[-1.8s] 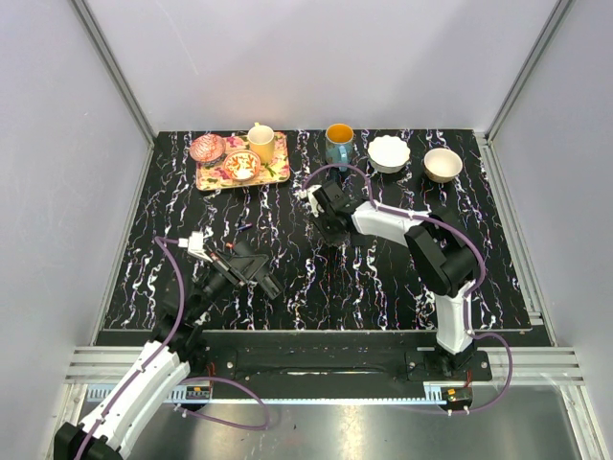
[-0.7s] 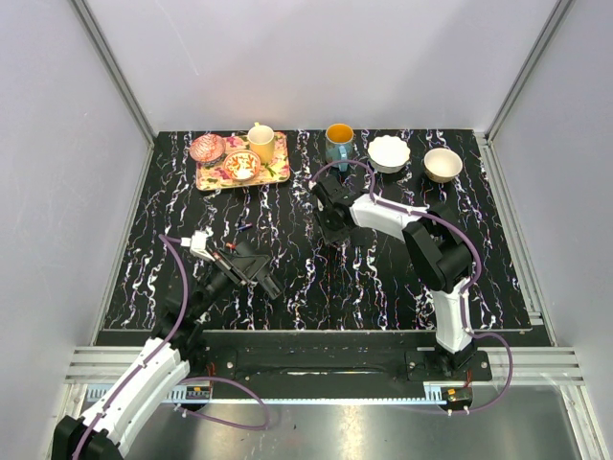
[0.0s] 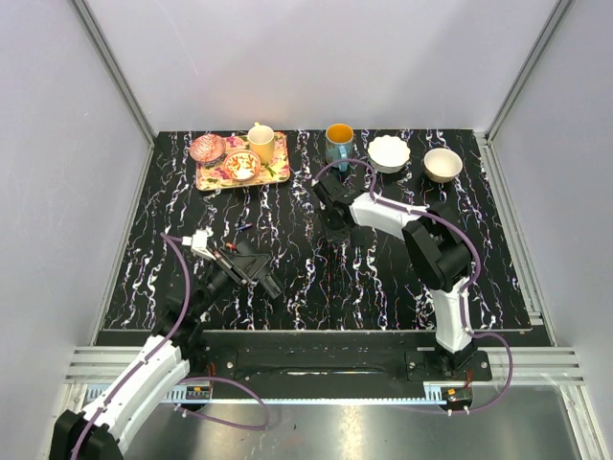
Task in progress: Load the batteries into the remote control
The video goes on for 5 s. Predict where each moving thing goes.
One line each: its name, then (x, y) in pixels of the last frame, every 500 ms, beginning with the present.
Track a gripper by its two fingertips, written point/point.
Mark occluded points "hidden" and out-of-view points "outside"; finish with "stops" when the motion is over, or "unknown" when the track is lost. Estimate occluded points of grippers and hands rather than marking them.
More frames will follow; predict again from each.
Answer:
black remote control: (259, 269) (273, 256) (295, 243) (304, 237) stops
black battery: (334, 243) (343, 233) (330, 235) hidden hidden hidden hidden hidden hidden hidden hidden
left gripper: (270, 256)/(260, 269) (285, 244)/(275, 257) (306, 233)/(296, 245) (315, 227)/(305, 239) (316, 226)/(306, 237) (315, 226)/(306, 237) (313, 225)/(306, 236) stops
right gripper: (330, 243)/(338, 241) (340, 231)/(346, 236) (328, 232)/(332, 238) (317, 237)/(321, 245) (311, 243)/(315, 252) stops

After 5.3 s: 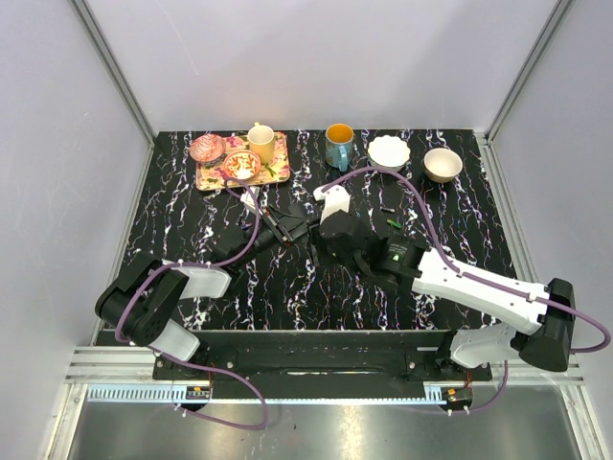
right gripper: (310, 243)/(315, 257) (315, 243)/(319, 256) (313, 243)/(317, 251) (308, 240)/(312, 247) (308, 240)/(311, 246) (308, 240)/(312, 246) (308, 241)/(310, 246) (307, 242)/(310, 248) (307, 244)/(310, 249) (308, 244)/(311, 251) (326, 239)/(330, 248)

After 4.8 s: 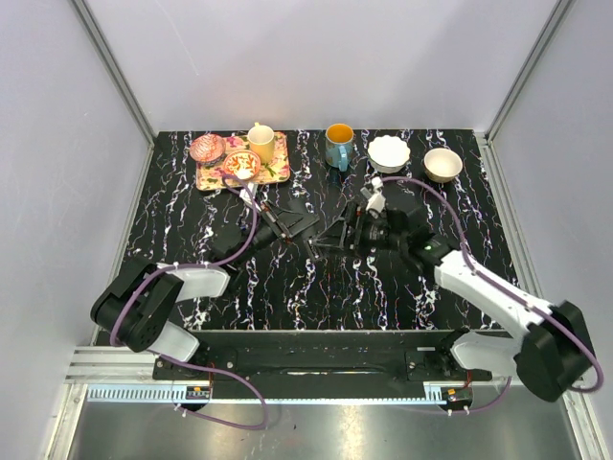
black remote control: (306, 230) (305, 236) (299, 246) (286, 258) (283, 262) stops
black battery: (311, 249) (309, 255) (303, 266) (291, 279) (287, 282) stops
left gripper: (319, 218)/(307, 231) (316, 224)/(306, 237) (310, 235)/(301, 247) (297, 246)/(288, 259) (294, 250)/(284, 263) stops
right gripper: (313, 241)/(316, 248) (351, 236)/(358, 246) (369, 236)/(377, 243) (378, 230)/(397, 234) (375, 224)/(397, 233) (377, 225)/(398, 235) (381, 224)/(399, 236) (381, 226)/(399, 240) (380, 234)/(395, 248) (375, 241)/(391, 254) (374, 241)/(391, 252)

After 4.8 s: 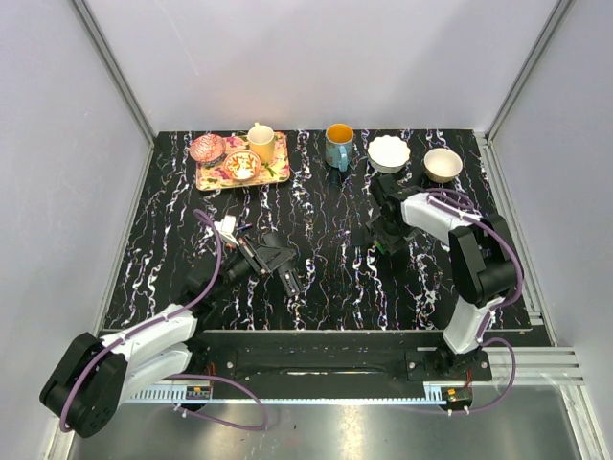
black remote control: (283, 264) (283, 265) (284, 267) (285, 268) (285, 268) (286, 268) (286, 268) (288, 269) (292, 265) (297, 260) (304, 258)
black battery: (288, 284) (289, 285) (290, 287) (291, 288) (291, 288) (292, 288) (292, 288) (294, 289) (298, 285) (302, 279) (309, 278)
green battery: (380, 247) (381, 248) (381, 248) (381, 248) (381, 248) (381, 248) (381, 248) (381, 248) (365, 251) (344, 256) (331, 269)
left gripper: (295, 252)/(284, 264) (296, 253)/(285, 266) (297, 255)/(286, 268) (298, 257)/(287, 269) (298, 257)/(287, 269) (299, 257)/(288, 269) (300, 257)/(288, 269) (301, 258)/(290, 270) (304, 254)/(294, 266) (309, 249)/(299, 261) (315, 248)/(306, 260)
right gripper: (373, 241)/(389, 254) (376, 243)/(394, 249) (377, 246)/(394, 247) (376, 248)/(390, 248) (376, 248)/(388, 248) (376, 249)/(386, 248) (376, 249)/(386, 248) (376, 249)/(386, 248) (363, 251)/(370, 255) (344, 254)/(349, 263) (332, 266)/(336, 276)

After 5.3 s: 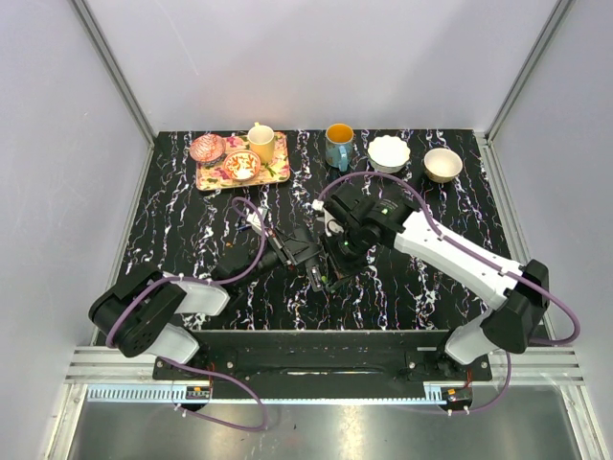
right gripper: (325, 276)/(329, 286) (321, 276)/(326, 287) (320, 276)/(325, 286) (319, 275)/(324, 285) (318, 274)/(324, 284) (317, 271)/(324, 280) (313, 264)/(321, 272) (318, 267)/(331, 279) (322, 274)/(345, 296) (321, 278)/(348, 301) (320, 279)/(348, 300)

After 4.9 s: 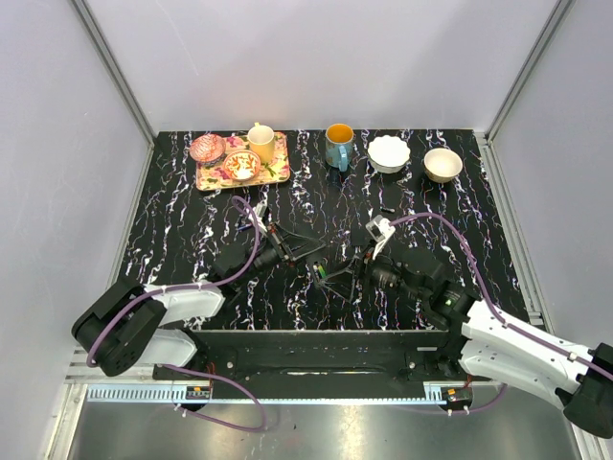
black remote control: (311, 256) (311, 255) (311, 254) (311, 254) (311, 255) (311, 256) (310, 257) (309, 258) (297, 261) (285, 265) (283, 268)
black battery: (316, 273) (315, 271) (315, 270) (315, 271) (315, 274) (315, 277) (313, 280) (312, 280) (302, 281) (292, 284) (289, 287)
green battery: (321, 271) (320, 270) (320, 269) (320, 270) (321, 274) (321, 277) (318, 279) (316, 279) (307, 280) (297, 282) (294, 286)
left gripper: (326, 244)/(313, 256) (325, 243)/(313, 255) (325, 243)/(313, 254) (325, 243)/(313, 254) (324, 243)/(313, 255) (324, 244)/(313, 256) (323, 246)/(312, 258) (321, 248)/(311, 259) (309, 249)/(299, 261) (296, 252)/(287, 265) (294, 256)/(284, 268)
right gripper: (320, 279)/(349, 301) (320, 277)/(347, 298) (320, 274)/(346, 294) (320, 269)/(329, 280) (318, 266)/(324, 275) (315, 267)/(320, 275) (311, 269)/(315, 275) (314, 266)/(318, 272) (339, 252)/(347, 262) (349, 255)/(369, 255) (347, 241)/(371, 241)

